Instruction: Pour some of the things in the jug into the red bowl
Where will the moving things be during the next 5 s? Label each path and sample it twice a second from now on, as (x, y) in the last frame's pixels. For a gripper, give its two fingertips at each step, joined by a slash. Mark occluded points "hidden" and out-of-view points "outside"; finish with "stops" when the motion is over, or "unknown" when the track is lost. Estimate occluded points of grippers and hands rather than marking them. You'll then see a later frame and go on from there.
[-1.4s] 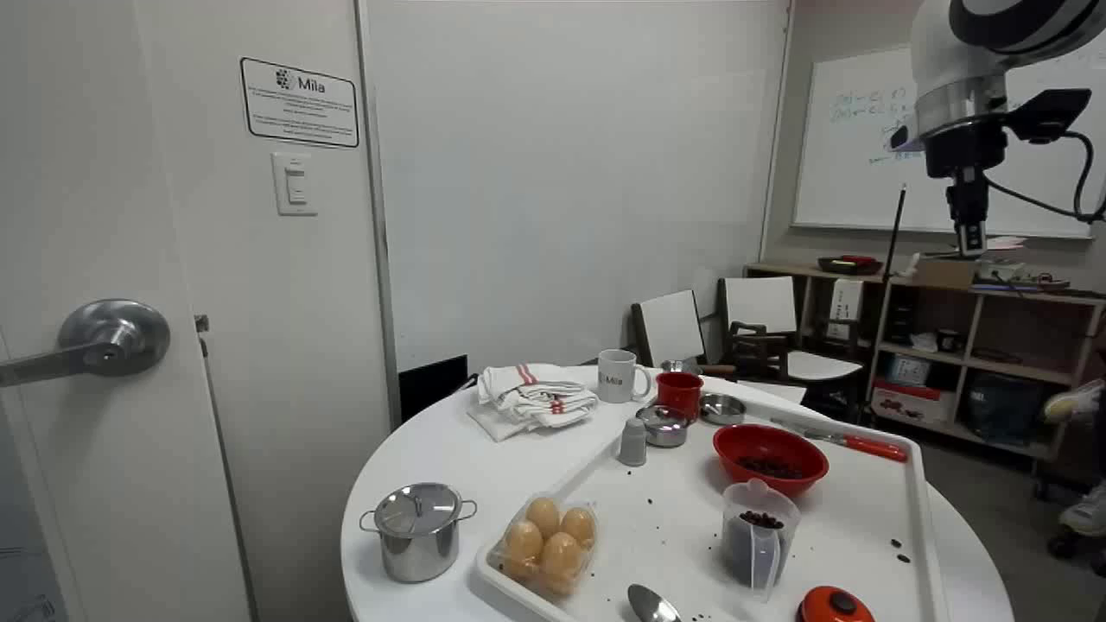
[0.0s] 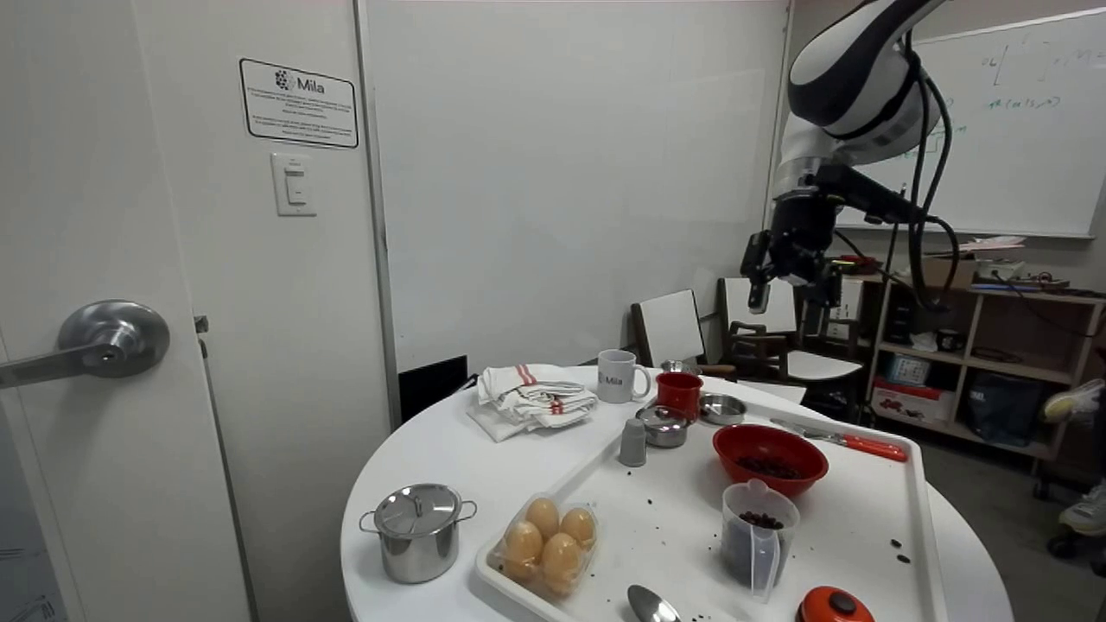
gripper: (811, 336)/(760, 318) (795, 347)/(738, 324) (762, 388)/(698, 356) (756, 473)/(688, 440) (753, 466)/(687, 432) (788, 423)/(721, 386) (802, 414)/(733, 374) (841, 468)/(761, 430) (830, 472)/(750, 434) (796, 498)/(715, 463) (802, 539)/(721, 509)

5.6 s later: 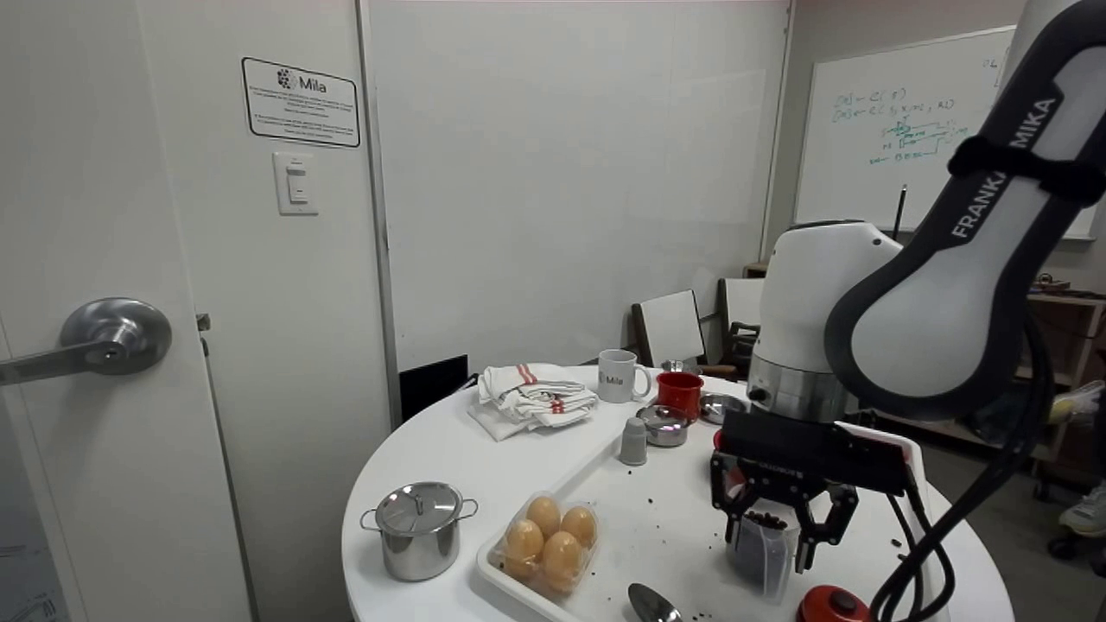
clear plastic jug with dark beans: (764, 541) (764, 541) (762, 539) (760, 534) (749, 487) (748, 454) (755, 433) (761, 412) (777, 443) (816, 470) (811, 437)
gripper: (795, 567)/(733, 546) (796, 570)/(733, 550) (810, 564)/(722, 536) (783, 559)/(743, 546) (761, 517)/(739, 508) (728, 416)/(710, 407) (724, 355)/(708, 347) (756, 370)/(739, 363) (790, 416)/(769, 410) (833, 437)/(808, 434) (828, 398)/(804, 396)

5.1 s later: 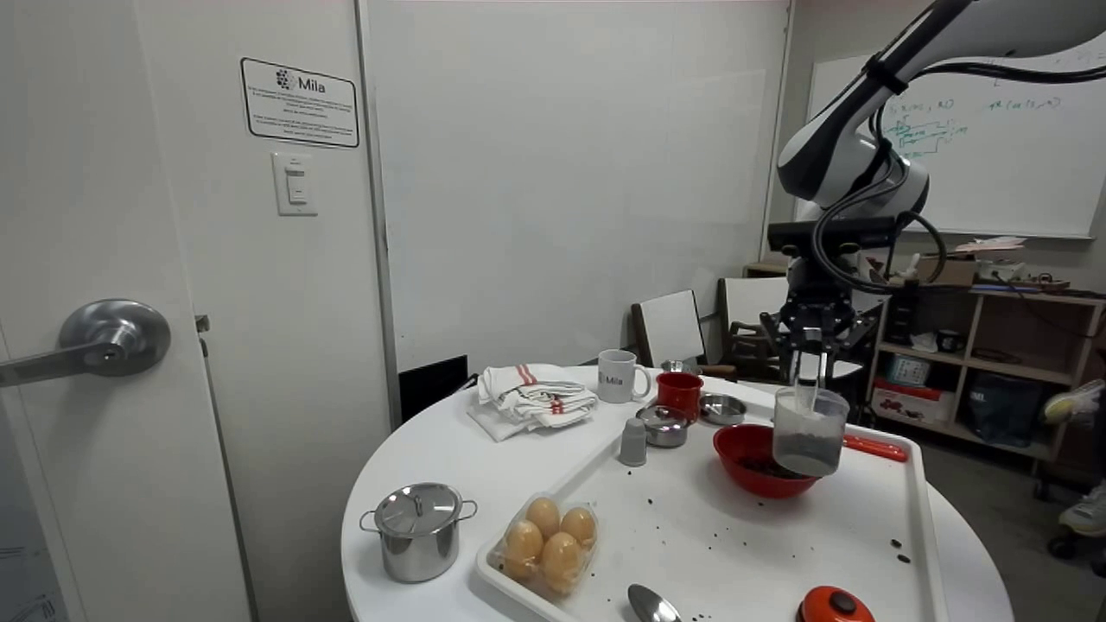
clear plastic jug with dark beans: (809, 430) (799, 385) (801, 364) (802, 353) (802, 348) (799, 346) (780, 329) (765, 315) (749, 331) (730, 346) (720, 343)
gripper: (824, 390)/(801, 388) (817, 336)/(794, 336) (818, 313)/(795, 312) (829, 301)/(807, 300) (825, 297)/(803, 296) (826, 299)/(804, 298) (792, 283)/(773, 284) (777, 267)/(759, 269) (761, 284)/(744, 287) (729, 318)/(715, 320) (719, 318)/(704, 319)

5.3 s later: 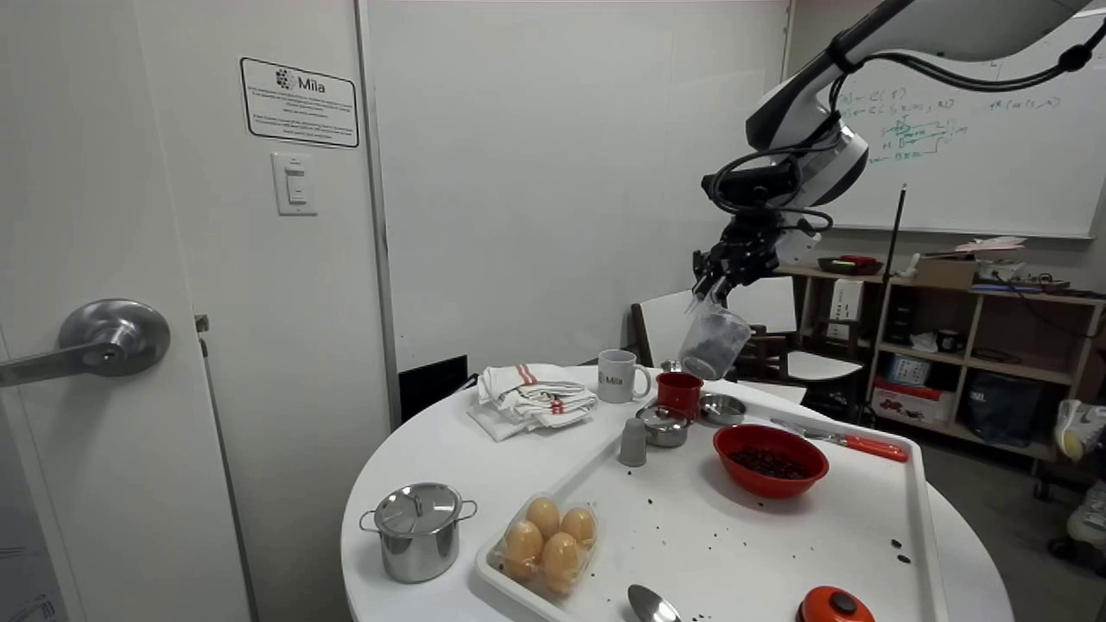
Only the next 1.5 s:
clear plastic jug with dark beans: (714, 340) (735, 374) (725, 419) (713, 464)
gripper: (716, 304)/(701, 303) (737, 333)/(718, 330) (740, 408)/(718, 403) (712, 459)/(694, 451)

